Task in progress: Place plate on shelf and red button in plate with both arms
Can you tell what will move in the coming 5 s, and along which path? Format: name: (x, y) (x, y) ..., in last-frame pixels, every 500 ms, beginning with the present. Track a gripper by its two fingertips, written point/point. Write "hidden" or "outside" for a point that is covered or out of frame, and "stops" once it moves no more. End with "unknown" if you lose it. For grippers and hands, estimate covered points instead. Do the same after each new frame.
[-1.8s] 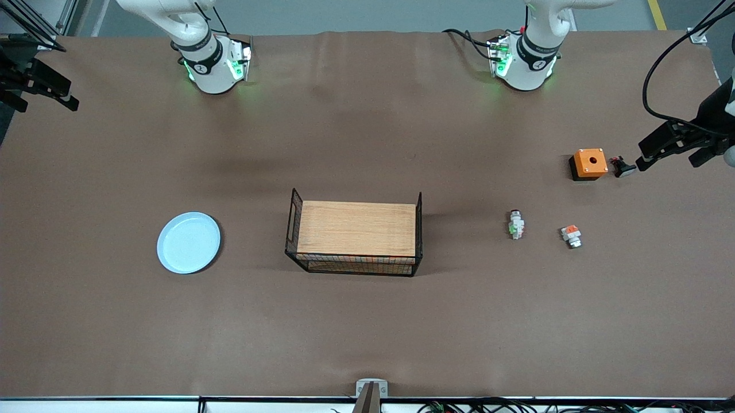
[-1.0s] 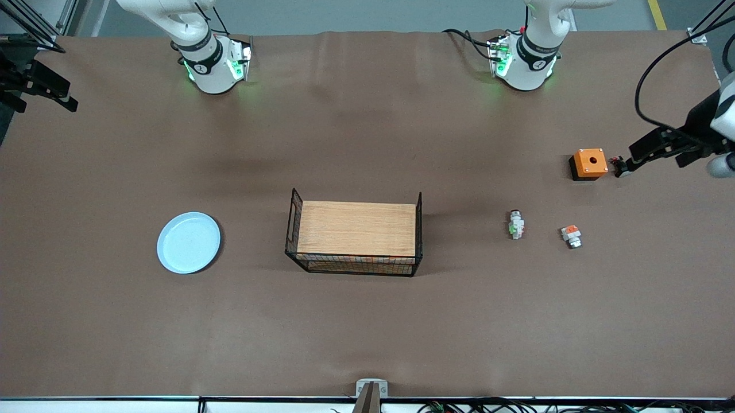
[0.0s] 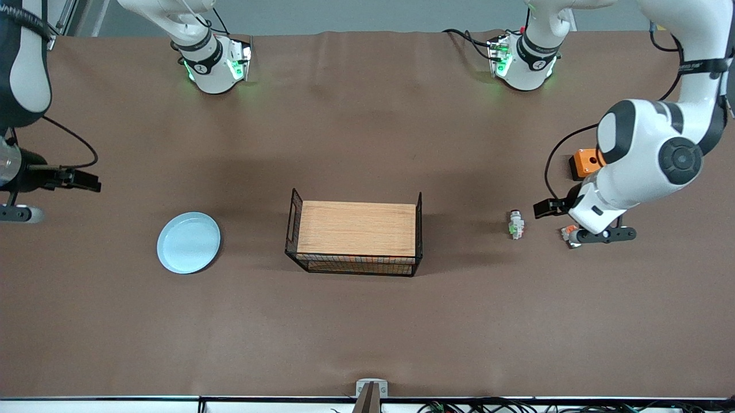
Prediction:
light blue plate: (188, 242) (188, 242) (188, 242) (188, 242) (188, 242) (188, 242) (186, 243) (183, 242) (179, 241) (186, 229) (213, 196)
red button with white-green body: (516, 224) (516, 224) (516, 224) (516, 224) (516, 224) (516, 224) (524, 224) (534, 224) (543, 223) (550, 223) (551, 224)
robot's left gripper: (538, 216)/(571, 214) (513, 223)/(544, 222) (503, 229)/(532, 230) (500, 229)/(528, 230) (509, 230)/(521, 230) (509, 230)/(520, 231) (516, 233)/(527, 234) (531, 230)/(542, 230) (539, 229)/(552, 229) stops
robot's right gripper: (56, 184)/(98, 186) (81, 212)/(114, 217) (87, 228)/(120, 232) (112, 248)/(143, 248) (132, 246)/(161, 246) (141, 247)/(169, 246) (149, 247)/(165, 247) (156, 247)/(158, 247) (150, 243)/(151, 243) (150, 222)/(151, 222) (184, 170)/(185, 171)

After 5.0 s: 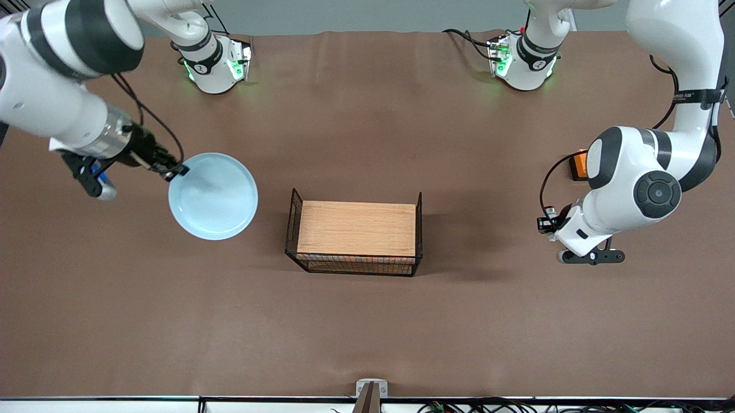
light blue plate: (212, 196) (267, 178) (317, 176) (340, 190) (356, 204) (357, 214) (355, 219) stops
red button with white-green body: (551, 224) (551, 224) (551, 224) (559, 216) (558, 202) (536, 183) (506, 178) (485, 176) (466, 181) (442, 185) (401, 192)
robot's left gripper: (543, 230)/(555, 230) (543, 230)/(556, 230) (544, 230)/(556, 230) (544, 231)/(557, 231) (560, 206)/(574, 205) (524, 191)/(537, 186) (497, 188)/(508, 179) (485, 189)/(494, 179) (465, 193)/(472, 181) (451, 196)/(455, 183) (404, 202)/(405, 189)
robot's right gripper: (184, 171)/(184, 172) (251, 141)/(251, 143) (308, 138)/(308, 139) (344, 156)/(344, 157) (355, 170)/(355, 171) (355, 180)/(355, 181) (353, 184)/(353, 185) (355, 178)/(355, 200) (342, 169)/(352, 199) (270, 169)/(302, 192) (145, 191)/(188, 196)

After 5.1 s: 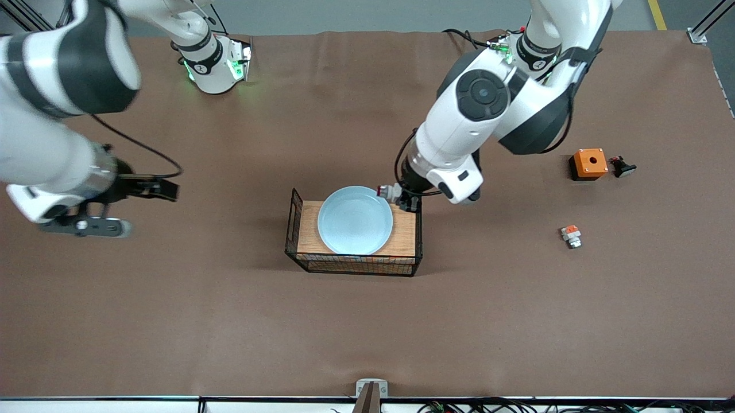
red button with white-green body: (395, 193) (370, 208) (357, 218) (357, 223) stops
robot's left gripper: (399, 204)/(399, 191) (371, 216)/(370, 204) (359, 227)/(359, 215) (362, 232)/(362, 221) (361, 236)/(362, 217) (366, 242)/(366, 208) (419, 226)/(426, 188) (505, 185)/(532, 157) (590, 165)/(629, 152) (632, 164)/(672, 155) (649, 164)/(691, 157)
robot's right gripper: (128, 193)/(172, 196) (39, 179)/(86, 181) (26, 176)/(75, 178) (23, 162)/(73, 165) (25, 143)/(74, 149) (15, 107)/(65, 113) (15, 116)/(65, 122) (16, 123)/(65, 124) (18, 122)/(67, 123) (22, 118)/(69, 119) (22, 117)/(69, 119)

